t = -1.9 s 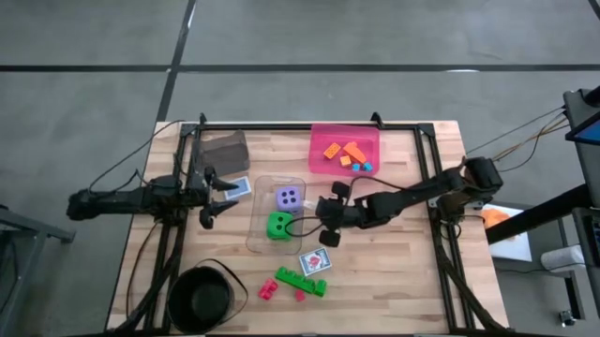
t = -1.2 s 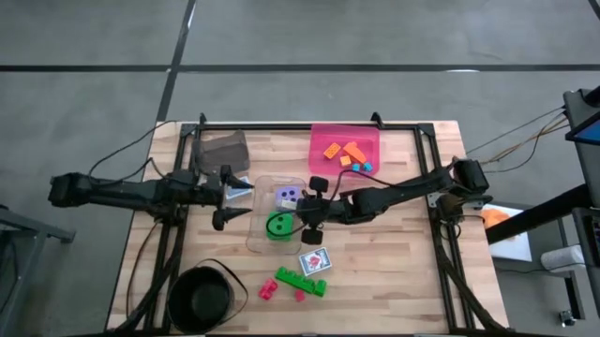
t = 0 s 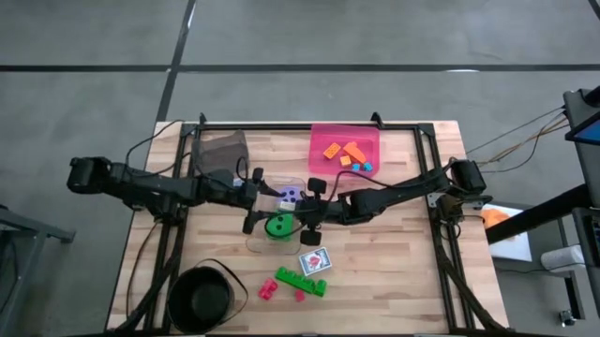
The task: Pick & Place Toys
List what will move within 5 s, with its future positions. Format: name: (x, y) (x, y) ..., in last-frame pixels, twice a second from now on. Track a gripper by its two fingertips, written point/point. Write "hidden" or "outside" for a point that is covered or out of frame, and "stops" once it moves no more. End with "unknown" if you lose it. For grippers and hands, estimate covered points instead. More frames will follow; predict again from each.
white-sided playing card box: (292, 207) (292, 206) (292, 206) (286, 203) (280, 200) (264, 183) (247, 165) (236, 154) (228, 145) (228, 147) (226, 151)
robot's left gripper: (283, 198)/(281, 214) (282, 204)/(282, 208) (282, 204)/(281, 208) (277, 203)/(277, 208) (268, 197)/(268, 201) (252, 184)/(252, 188) (231, 167)/(233, 170) (221, 156)/(224, 159) (221, 153)/(224, 155) (220, 153)/(224, 155) (216, 145)/(230, 153)
robot's right gripper: (293, 211)/(294, 208) (293, 212)/(294, 209) (292, 215)/(293, 205) (293, 223)/(295, 209) (299, 231)/(299, 214) (331, 226)/(330, 210) (326, 228)/(326, 212) stops

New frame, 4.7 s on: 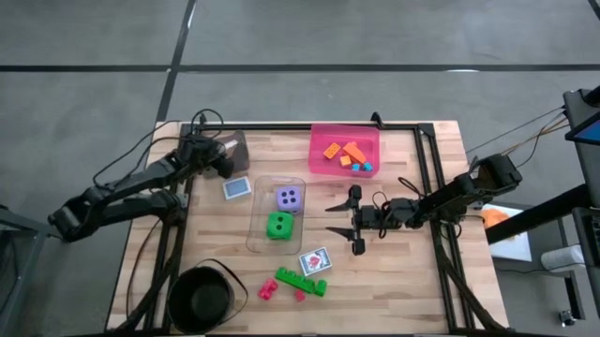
blue card box with red emblem: (315, 261) (315, 261) (315, 261) (315, 261) (315, 261) (313, 262) (324, 239) (328, 229) stops
robot's left gripper: (219, 151)/(227, 156) (218, 142)/(231, 151) (243, 162)/(247, 177) (252, 184)/(250, 203) (253, 198)/(249, 217) stops
robot's right gripper: (325, 227)/(325, 211) (325, 227)/(325, 212) (325, 228)/(324, 213) (317, 236)/(317, 221) (319, 253)/(318, 239) (319, 263)/(318, 250) (329, 235)/(331, 222) (330, 236)/(332, 222) (330, 240)/(331, 226) (335, 239)/(336, 225) (340, 246)/(343, 225)

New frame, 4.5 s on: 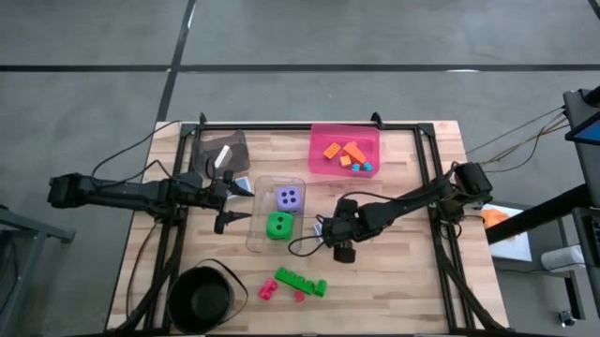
blue card box with red emblem: (328, 228) (328, 228) (328, 228) (328, 226) (327, 225) (326, 223) (326, 222) (326, 221) (326, 220) stops
robot's right gripper: (335, 239)/(336, 225) (340, 246)/(343, 225) (337, 242)/(339, 220) (334, 238)/(333, 216) (333, 240)/(331, 219) (331, 238)/(330, 221) (332, 229)/(332, 228) (333, 230)/(333, 230) (333, 234)/(333, 224) (335, 231)/(336, 209) (336, 232)/(336, 210)

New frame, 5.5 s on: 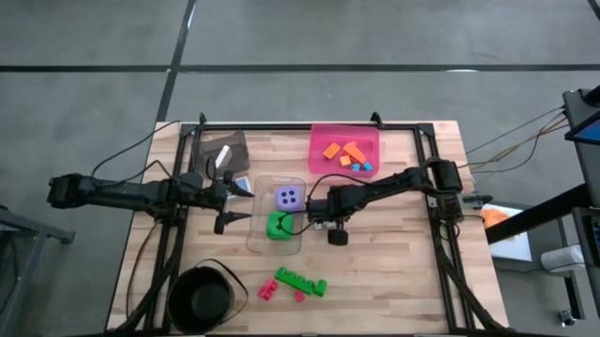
blue card box with red emblem: (324, 217) (322, 218) (320, 216) hidden hidden hidden hidden hidden hidden hidden (313, 214)
robot's right gripper: (335, 233)/(336, 212) (327, 228)/(333, 207) (315, 227)/(327, 210) (317, 225)/(329, 208) (338, 232)/(348, 213) (337, 229)/(350, 210) (335, 229)/(348, 212) (337, 228)/(349, 213) (338, 226)/(339, 223) (336, 225)/(337, 222) (304, 221)/(304, 218)

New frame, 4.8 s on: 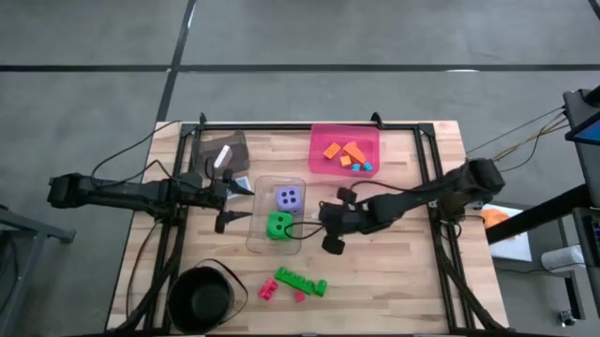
blue card box with red emblem: (324, 216) (295, 211) (277, 193) (265, 194) (265, 194) (264, 195) (264, 195) (265, 196) (265, 198) (262, 188) (258, 179)
robot's left gripper: (254, 194)/(252, 214) (254, 188)/(252, 208) (249, 182)/(250, 200) (255, 184)/(254, 202) (266, 192)/(264, 212) (271, 195)/(270, 211) (270, 201)/(270, 205) (270, 202)/(270, 206) (270, 203)/(270, 207) (268, 203)/(268, 207) (260, 184)/(261, 188)
robot's right gripper: (323, 221)/(324, 218) (285, 219)/(285, 215) (268, 197)/(268, 194) (257, 198)/(257, 195) (256, 198)/(256, 195) (256, 200)/(256, 197) (256, 200)/(256, 197) (257, 206)/(256, 193) (264, 210)/(263, 188) (303, 212)/(301, 190) (338, 221)/(336, 199)

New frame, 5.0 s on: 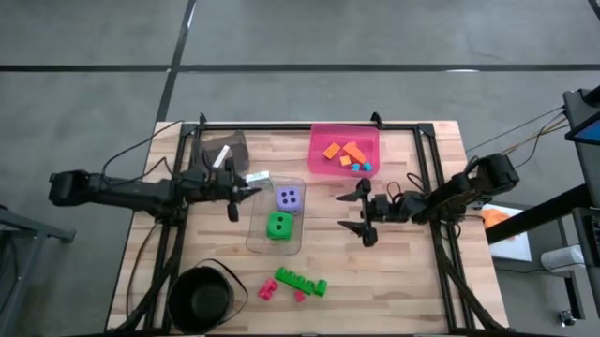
blue card box with red emblem: (258, 179) (249, 168) (241, 158) (232, 147) (232, 150) (232, 153) stops
robot's left gripper: (260, 184)/(261, 188) (250, 166)/(252, 169) (235, 157)/(238, 158) (231, 158)/(233, 159) (226, 155)/(238, 162) (233, 155)/(244, 165) (241, 169)/(249, 183) (239, 177)/(245, 192) (239, 183)/(245, 198) (238, 181)/(245, 196) (240, 187)/(246, 201)

